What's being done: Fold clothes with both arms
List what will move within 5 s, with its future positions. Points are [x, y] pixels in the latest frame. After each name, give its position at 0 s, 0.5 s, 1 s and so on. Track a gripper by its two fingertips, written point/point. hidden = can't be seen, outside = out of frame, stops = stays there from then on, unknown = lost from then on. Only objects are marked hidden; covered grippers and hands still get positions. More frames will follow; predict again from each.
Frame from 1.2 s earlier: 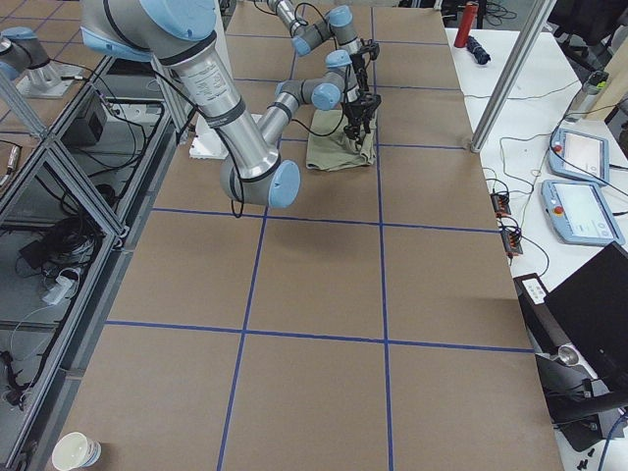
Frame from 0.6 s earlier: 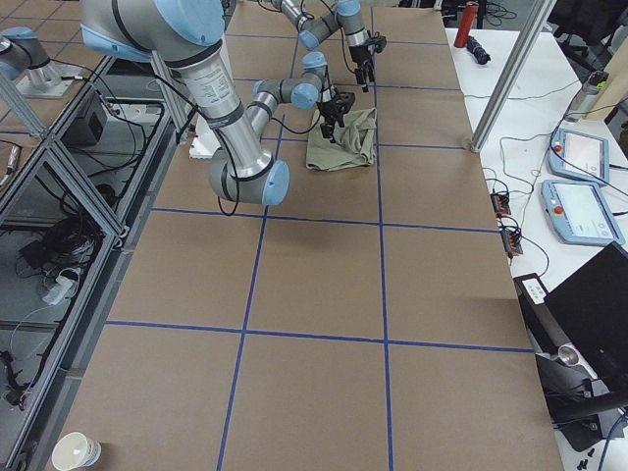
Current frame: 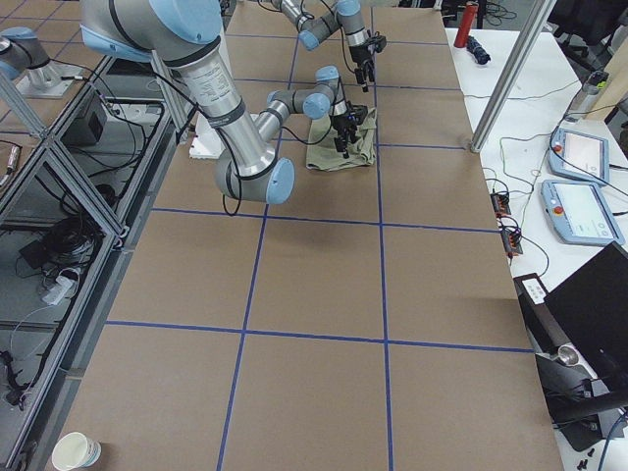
robot's left gripper: [372, 83]/[366, 93] [372, 83]/[366, 93] [372, 83]/[366, 92] [372, 83]/[366, 93] [372, 83]/[366, 93] [372, 83]/[366, 93] [371, 83]/[365, 93] [371, 84]/[365, 93] [371, 84]/[365, 93] [369, 74]/[361, 84] [383, 31]/[372, 42]
robot's right gripper: [354, 144]/[346, 158] [393, 166]/[385, 177] [403, 152]/[394, 165] [381, 143]/[372, 153] [369, 148]/[361, 155] [366, 152]/[363, 154] [369, 152]/[369, 152] [379, 157]/[379, 157] [384, 155]/[381, 159] [391, 146]/[386, 159] [388, 175]/[391, 193]

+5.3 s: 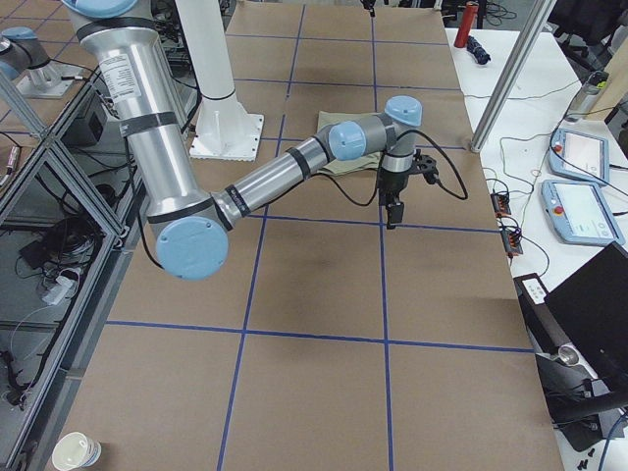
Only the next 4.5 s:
robot's left gripper: [386, 8]/[373, 19] outside/[357, 3] outside/[347, 2] outside/[346, 3] outside/[345, 6] outside/[345, 6] outside outside stops
robot's right gripper: [382, 205]/[390, 227] [344, 276]/[351, 308] [319, 298]/[321, 334] [318, 294]/[320, 329] [313, 281]/[313, 316] [309, 285]/[308, 320] [307, 289]/[305, 324] stops

